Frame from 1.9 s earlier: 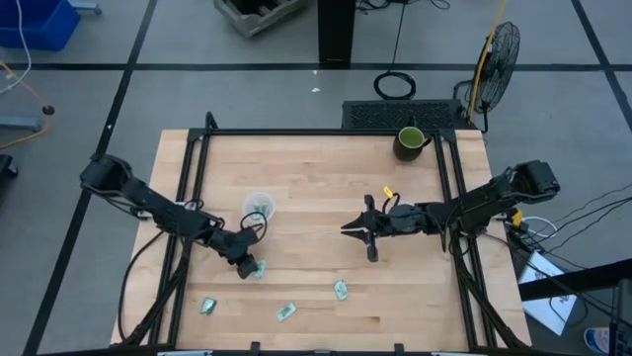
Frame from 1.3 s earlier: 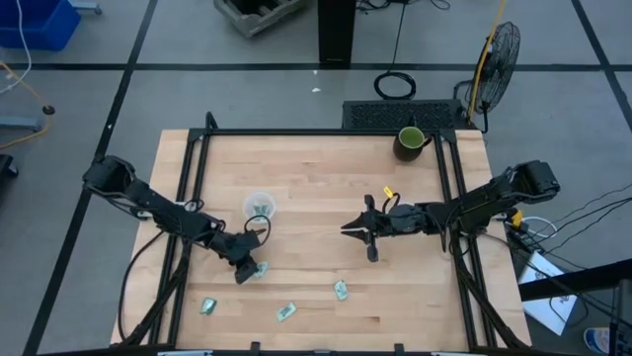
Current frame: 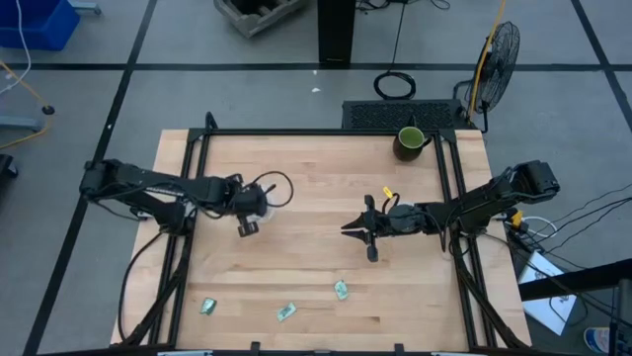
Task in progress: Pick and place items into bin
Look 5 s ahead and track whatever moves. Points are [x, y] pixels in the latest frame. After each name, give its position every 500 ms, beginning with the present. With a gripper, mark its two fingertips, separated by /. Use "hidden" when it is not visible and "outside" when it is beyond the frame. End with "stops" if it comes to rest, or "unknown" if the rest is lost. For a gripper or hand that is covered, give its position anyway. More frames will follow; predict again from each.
small green candy packet: [341, 290] [341, 290] [341, 290] [341, 290] [340, 290] [337, 292] [342, 282] [373, 228] hidden hidden hidden
robot's left gripper: [252, 205]/[252, 206] [256, 212]/[256, 212] [260, 208]/[261, 211] [261, 206]/[261, 209] stops
robot's right gripper: [341, 231]/[341, 228] [343, 233]/[343, 230] [338, 247]/[338, 244] [329, 263]/[328, 257] [337, 292]/[335, 282] [335, 291]/[333, 282] [334, 286]/[334, 285] [365, 220]/[365, 219] [402, 214]/[402, 214] [410, 213]/[410, 213] [405, 215]/[407, 210]

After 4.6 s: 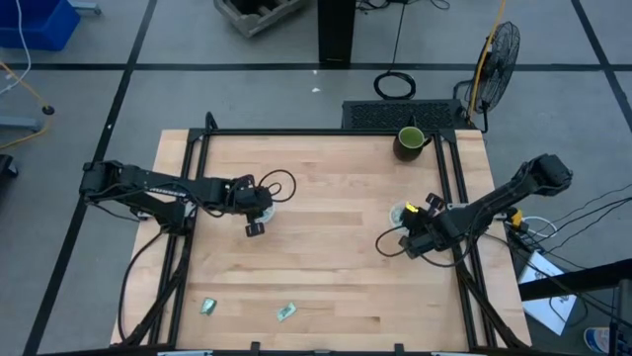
robot's left gripper: [265, 205]/[265, 208] [265, 205]/[265, 208] [276, 218]/[276, 221] [242, 271]/[241, 274] [213, 291]/[215, 294] [206, 305]/[208, 307] [204, 305]/[206, 309] [203, 301]/[209, 309] [208, 299]/[208, 299] [233, 268]/[233, 268] [246, 210]/[247, 211]
robot's right gripper: [409, 214]/[409, 214] [401, 213]/[404, 208] [356, 238]/[356, 231] [345, 233]/[345, 225] [341, 221]/[342, 213] [339, 195]/[340, 188] [334, 206]/[335, 198] stops

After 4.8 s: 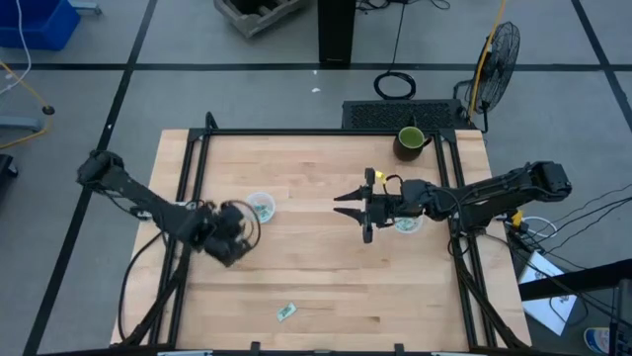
robot's left gripper: [240, 226]/[240, 227] [255, 196]/[256, 197] [257, 202]/[258, 204] [258, 203]/[259, 205] [257, 201]/[260, 207] [266, 192]/[269, 199] [285, 162]/[288, 168] stops
robot's right gripper: [334, 206]/[335, 198] [340, 221]/[339, 214] [344, 233]/[343, 225] [340, 240]/[338, 229] [304, 272]/[298, 258] [292, 298]/[285, 285] [286, 313]/[279, 300] [288, 315]/[283, 303] [286, 307]/[285, 305] [319, 265]/[319, 265] [391, 213]/[391, 213]

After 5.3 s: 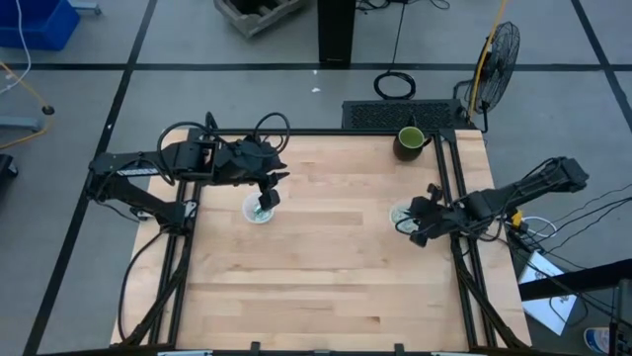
robot's left gripper: [287, 165]/[289, 171] [287, 164]/[289, 171] [269, 169]/[271, 176] [205, 153]/[208, 158] [239, 188]/[239, 195] [249, 199]/[249, 205] [235, 193]/[235, 200] [242, 202]/[242, 209] [247, 208]/[247, 214] stops
robot's right gripper: [406, 211]/[406, 211] [404, 215]/[406, 210] [384, 214]/[385, 206] [390, 208]/[391, 200] [388, 215]/[389, 206] [397, 217]/[396, 209] [400, 216]/[399, 208] [399, 217]/[399, 209] [394, 223]/[394, 215] stops

